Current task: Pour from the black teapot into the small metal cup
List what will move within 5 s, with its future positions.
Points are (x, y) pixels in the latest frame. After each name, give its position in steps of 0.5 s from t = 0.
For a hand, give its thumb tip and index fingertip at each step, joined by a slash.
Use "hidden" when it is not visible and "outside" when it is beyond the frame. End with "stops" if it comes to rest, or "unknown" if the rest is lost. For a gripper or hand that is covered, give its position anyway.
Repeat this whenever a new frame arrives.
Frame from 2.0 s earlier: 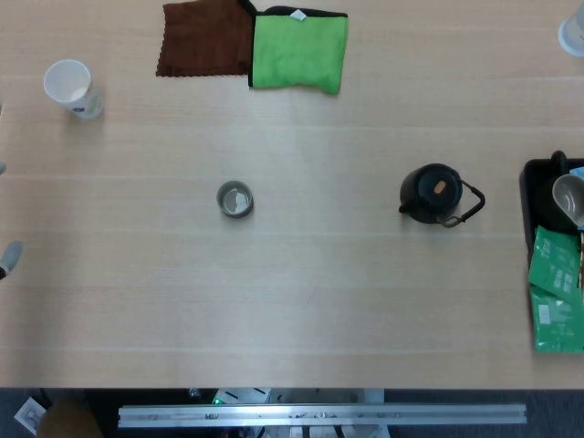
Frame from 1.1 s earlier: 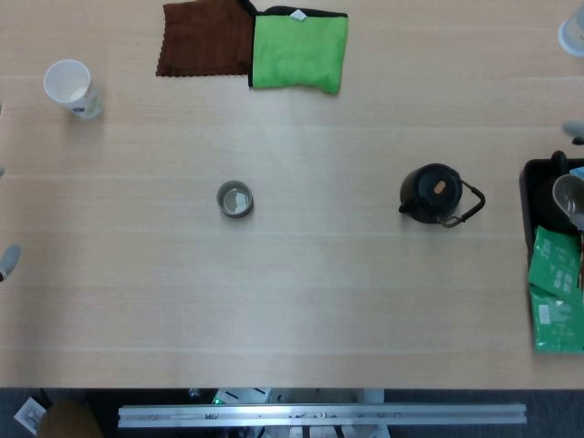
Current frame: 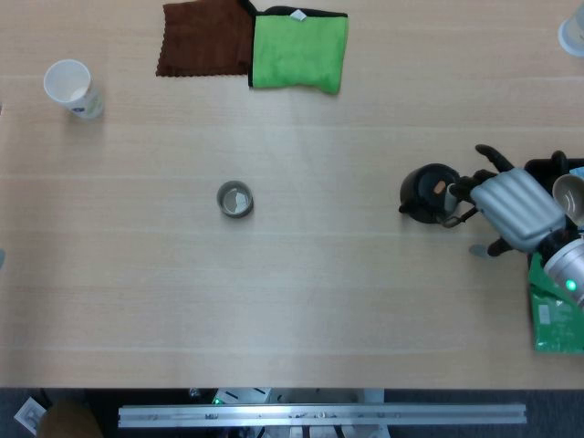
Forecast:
black teapot: (434, 194) (434, 194) (435, 194) (435, 194) (437, 203) (453, 228) (459, 201) (470, 195) (485, 189) (494, 188) (508, 187)
left robot hand: (2, 253)/(0, 175) (1, 254)/(0, 177) (0, 255)/(0, 178) outside outside outside outside (8, 253)/(0, 175) (13, 252)/(1, 174) (17, 249)/(4, 172) (65, 247)/(70, 174)
right robot hand: (473, 249)/(449, 209) (473, 251)/(449, 212) (473, 257)/(450, 219) (476, 266)/(454, 230) (462, 258)/(466, 240) (454, 240)/(471, 222) (459, 222)/(491, 206) (460, 212)/(514, 195) (470, 198)/(529, 191) (481, 183)/(535, 193) (496, 175)/(547, 191)

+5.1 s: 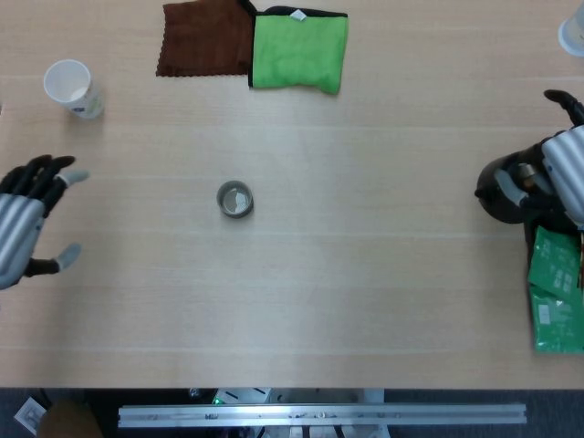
black teapot: (511, 186) (521, 175) (530, 174) (537, 174) (545, 175) (547, 176) (550, 177) (551, 179) (550, 179) (553, 174) (562, 175)
small metal cup: (235, 199) (235, 199) (235, 199) (235, 199) (235, 199) (235, 201) (234, 200) (236, 199) (247, 201) (301, 214) (328, 222)
left robot hand: (77, 247)/(86, 174) (143, 239)/(163, 173) (181, 227)/(199, 174) (220, 226)/(240, 177) (232, 223)/(252, 180) (231, 222)/(249, 185) (231, 221)/(249, 186) (227, 220)/(247, 184) (238, 221)/(257, 185) (291, 234)/(311, 197) (317, 241)/(339, 206)
right robot hand: (499, 173)/(549, 190) (510, 160)/(558, 178) (519, 156)/(568, 175) (529, 155)/(579, 174) (539, 155)/(582, 175) (542, 158)/(582, 177) (545, 159)/(582, 178) (546, 160)/(582, 179) (546, 160)/(582, 179) (549, 154)/(582, 174) (560, 153)/(582, 173)

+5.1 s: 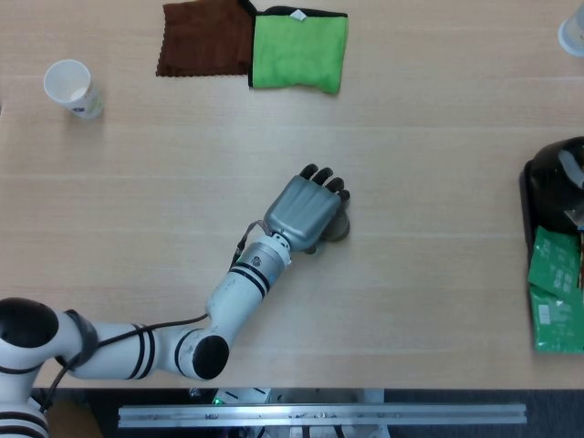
black teapot: (564, 176) (573, 176) (570, 177) (552, 180) (515, 182) (462, 184) (404, 188) (374, 189) (362, 185) (360, 181) (367, 179)
left robot hand: (321, 242)/(343, 207) (318, 240)/(341, 204) (311, 236)/(340, 186) (262, 213)/(290, 146) (170, 197)/(188, 124) (109, 210)/(121, 134) (87, 215)/(96, 137) (85, 217)/(90, 138) (85, 216)/(88, 137) (86, 217)/(89, 137) (90, 217)/(93, 138)
right robot hand: (563, 153)/(582, 173) (574, 154)/(582, 174) (568, 157)/(582, 176) (543, 166)/(576, 182) (496, 176)/(540, 189) (437, 183)/(475, 193) (375, 191)/(408, 197) (343, 195)/(372, 200) (326, 199)/(352, 200) (320, 200)/(346, 198) (325, 195)/(351, 194)

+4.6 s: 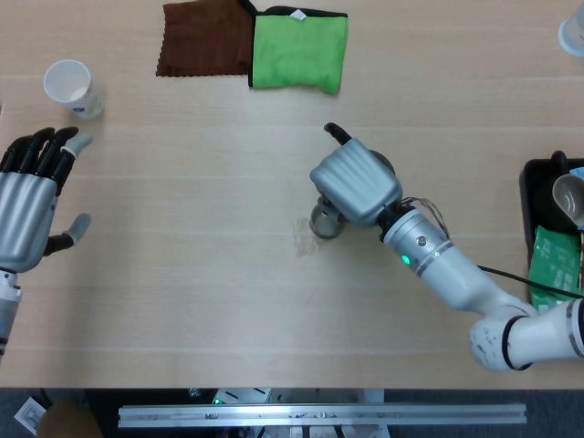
black teapot: (360, 181) (369, 179) (369, 181) (370, 185) (376, 187) (394, 185) (406, 186) (409, 189) (415, 190) (422, 189) (421, 192)
left robot hand: (87, 217)/(89, 137) (90, 217)/(94, 139) (93, 218)/(97, 139) (95, 218)/(100, 140) (96, 218)/(100, 139) (96, 218)/(102, 140) (99, 220)/(105, 142) (101, 221)/(108, 143) (106, 221)/(113, 143) (109, 222)/(117, 145) (112, 224)/(120, 147)
right robot hand: (320, 200)/(346, 197) (327, 194)/(352, 193) (330, 195)/(356, 195) (333, 196)/(361, 197) (343, 194)/(374, 198) (366, 186)/(397, 194) (381, 184)/(413, 192) (387, 187)/(418, 194) (394, 187)/(426, 194) (401, 186)/(433, 194) (400, 188)/(431, 195)

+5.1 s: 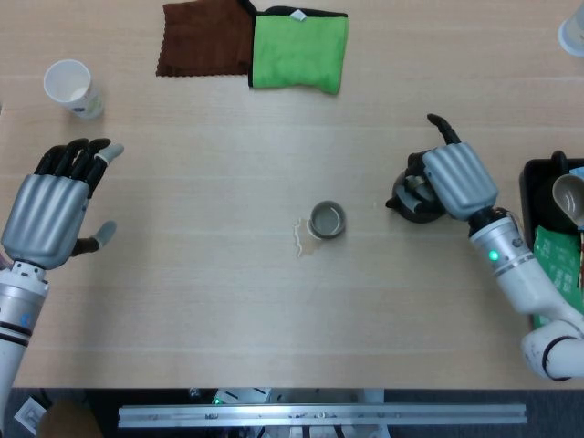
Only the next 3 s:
left robot hand: (112, 224)/(120, 148) (115, 225)/(124, 149) (116, 225)/(126, 149) (114, 224)/(123, 147) (110, 221)/(119, 144) (88, 214)/(90, 135) (56, 223)/(52, 143)
right robot hand: (400, 189)/(431, 195) (393, 212)/(420, 198) (396, 215)/(411, 194) (396, 215)/(398, 178) (413, 204)/(391, 131) (498, 191)/(490, 98) outside

